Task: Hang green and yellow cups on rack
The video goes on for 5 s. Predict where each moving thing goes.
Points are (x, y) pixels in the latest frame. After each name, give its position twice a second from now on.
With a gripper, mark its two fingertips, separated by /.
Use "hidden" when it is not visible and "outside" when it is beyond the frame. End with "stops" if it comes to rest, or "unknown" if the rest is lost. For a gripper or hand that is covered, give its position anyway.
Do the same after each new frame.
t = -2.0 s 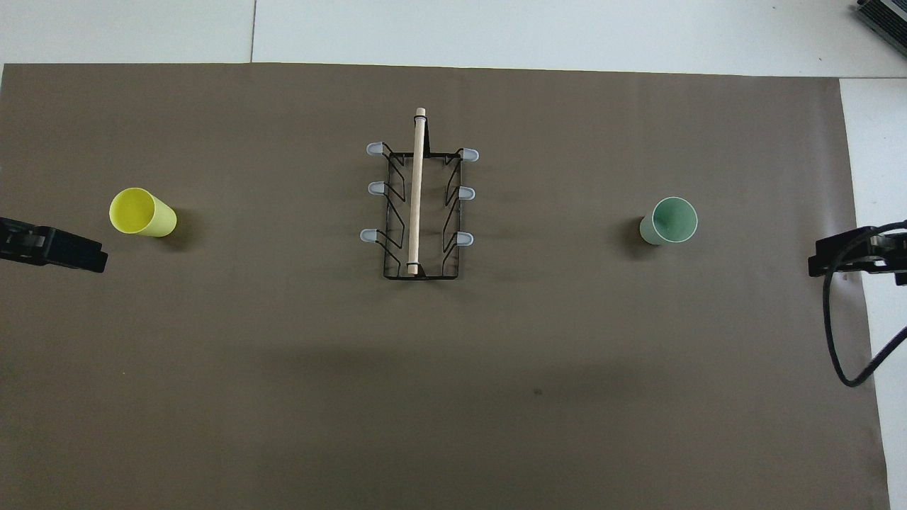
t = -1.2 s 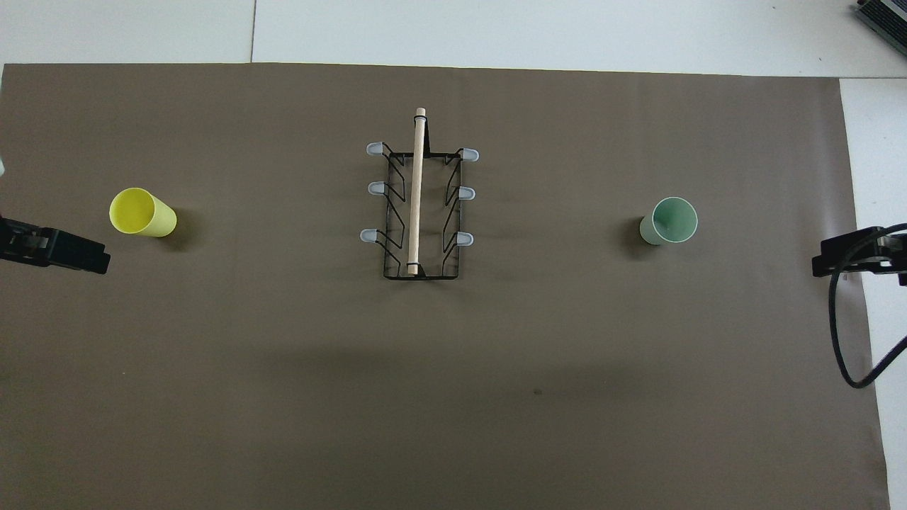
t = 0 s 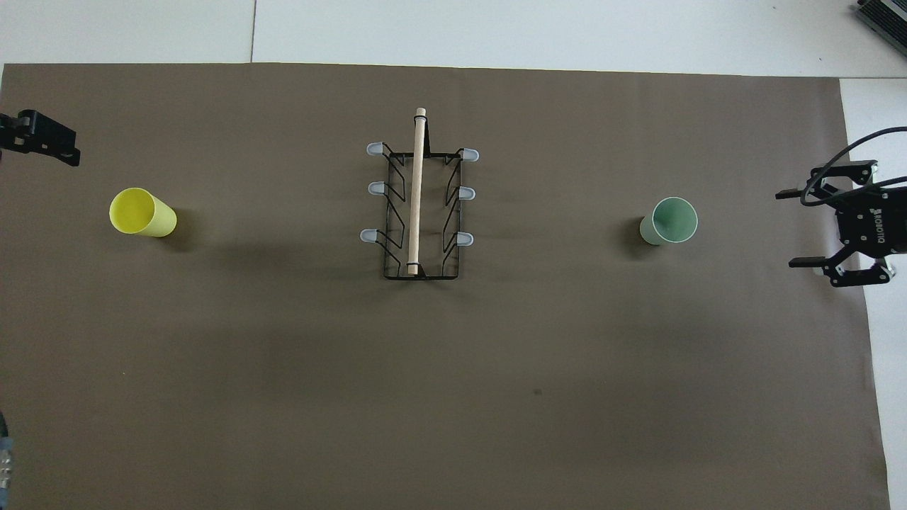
pale green cup: (669, 221) (669, 221) (669, 221) (669, 221) (669, 221) (669, 221) (666, 220) (658, 209) (655, 183) (641, 169) (571, 176)
robot's left gripper: (74, 146)/(4, 150) (75, 135)/(23, 162) (76, 151)/(43, 196) (75, 169)/(61, 222) (91, 185)/(89, 237) (116, 208)/(128, 255) (120, 205)/(141, 248) (132, 203)/(157, 243) (139, 196)/(166, 234) (143, 198)/(169, 234) (152, 200)/(172, 225)
robot's right gripper: (777, 252)/(772, 190) (731, 239)/(738, 184) (703, 246)/(708, 196) (685, 250)/(691, 202) (671, 246)/(677, 198) (663, 248)/(669, 201) (651, 239)/(655, 203) (642, 214)/(645, 176) (647, 188)/(641, 159) (634, 172)/(620, 168) (582, 162)/(566, 183)

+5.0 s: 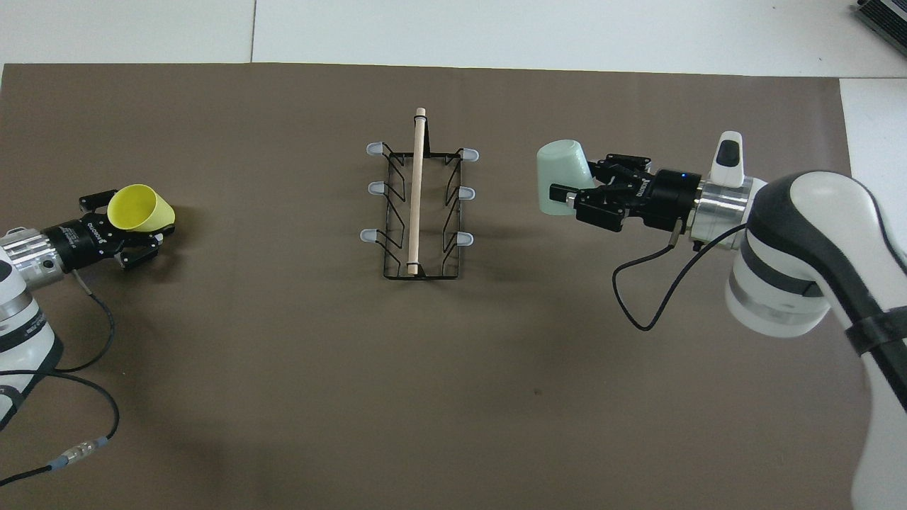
yellow cup: (140, 208) (124, 197) (106, 189) (89, 180) (105, 164) (114, 163) (165, 165) (204, 161) (226, 163) hidden hidden
pale green cup: (564, 177) (508, 203) (485, 218) (476, 229) (475, 235) (471, 232) (465, 231) (466, 234) (462, 245) stops
robot's left gripper: (152, 199)/(171, 225) (133, 184)/(155, 211) (116, 177)/(138, 207) (91, 161)/(112, 195) (117, 150)/(129, 190) (123, 148)/(129, 190) (161, 141)/(158, 184) (194, 135)/(188, 177) (204, 138)/(197, 180) (224, 138)/(213, 181) (254, 152)/(240, 196)
robot's right gripper: (574, 166)/(558, 188) (512, 190)/(492, 221) (489, 207)/(465, 239) (485, 217)/(459, 248) (484, 220)/(458, 250) (482, 218)/(457, 248) (475, 216)/(450, 246) (475, 217)/(451, 246) (483, 213)/(450, 253) (500, 192)/(462, 233) (546, 165)/(511, 213)

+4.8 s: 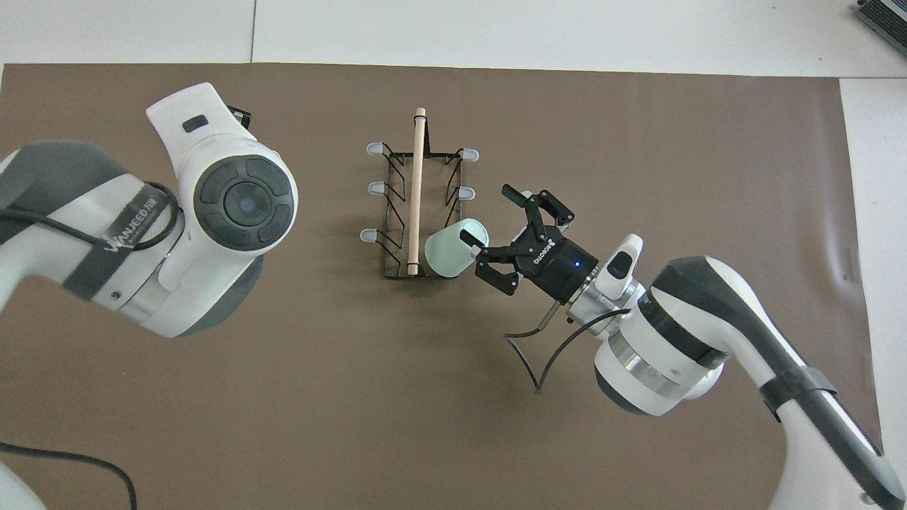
yellow cup: hidden hidden (287, 221) (325, 227) (335, 221) (348, 225) (356, 226) (368, 231) (376, 237) stops
robot's left gripper: (238, 142)/(225, 185) (259, 164)/(241, 208) (294, 201)/(274, 242) (324, 195)/(304, 233) (326, 193)/(307, 230) (343, 198)/(322, 235) (353, 199)/(333, 235) (360, 201)/(339, 236) (379, 201)/(348, 252) (379, 215)/(348, 267) (350, 180)/(318, 235)
robot's right gripper: (525, 176)/(488, 222) (577, 152)/(544, 201) (624, 156)/(590, 200) (692, 165)/(645, 199) (746, 206)/(684, 223) (790, 228)/(721, 231) (873, 272)/(795, 259) (876, 280)/(800, 266) (884, 272)/(805, 264) stops

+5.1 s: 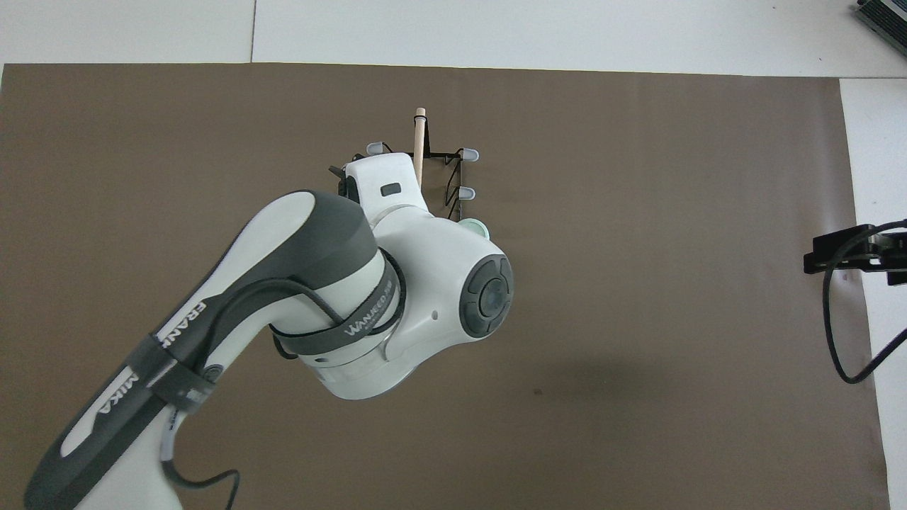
robot's left gripper: (334, 172)/(298, 227) (281, 171)/(230, 215) (215, 192)/(155, 228) (141, 211)/(68, 221) (61, 209)/outside (75, 214)/outside (74, 222)/outside (77, 255)/outside (74, 260)/outside (80, 246)/outside (91, 227)/(5, 225)

